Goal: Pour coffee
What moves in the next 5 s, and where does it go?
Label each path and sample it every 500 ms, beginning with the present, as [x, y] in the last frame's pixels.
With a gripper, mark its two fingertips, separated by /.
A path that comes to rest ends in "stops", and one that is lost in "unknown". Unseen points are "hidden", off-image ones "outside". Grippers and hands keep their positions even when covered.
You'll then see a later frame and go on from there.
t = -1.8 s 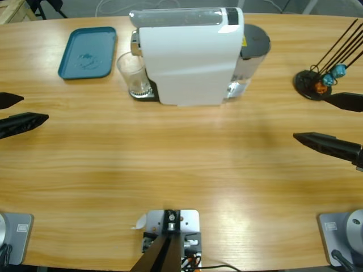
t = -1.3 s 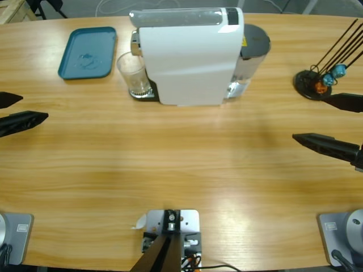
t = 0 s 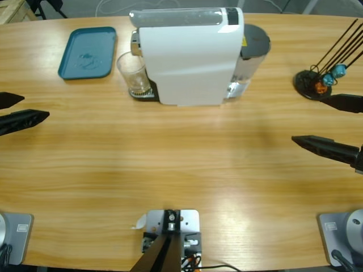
robot's left gripper: [2, 94]/[25, 112] [2, 94]/[24, 111] [2, 94]/[24, 111] [2, 94]/[25, 111] outside/[16, 107] outside/[15, 103] [12, 62]/[38, 78] [80, 70]/[100, 88] [106, 61]/[127, 77] [115, 65]/[135, 80] [115, 63]/[135, 77]

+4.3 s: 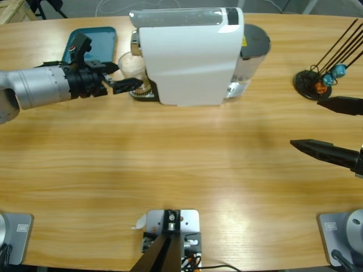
clear glass cup: [135, 74] [135, 74] [135, 74] [133, 73] [112, 68] [64, 46] [65, 35] [74, 43] [81, 50] stops
robot's left gripper: [112, 64]/[133, 80] [113, 62]/[133, 77] [121, 58]/[138, 70] [127, 60]/[136, 67] [102, 61]/[114, 68] [37, 35]/[53, 37] [53, 28]/[68, 29] [60, 35]/[83, 36] [60, 39]/[84, 39] [19, 22]/[45, 23] [41, 98]/[53, 122]
robot's right gripper: [310, 144]/[333, 107] [310, 144]/[333, 107] [310, 146]/[332, 107] [310, 146]/[332, 108] [310, 146]/[332, 108] [310, 146]/[332, 108] [310, 146]/[332, 108] [310, 146]/[332, 108] [310, 146]/[333, 108] [310, 146]/[333, 108] [306, 150]/[326, 111]

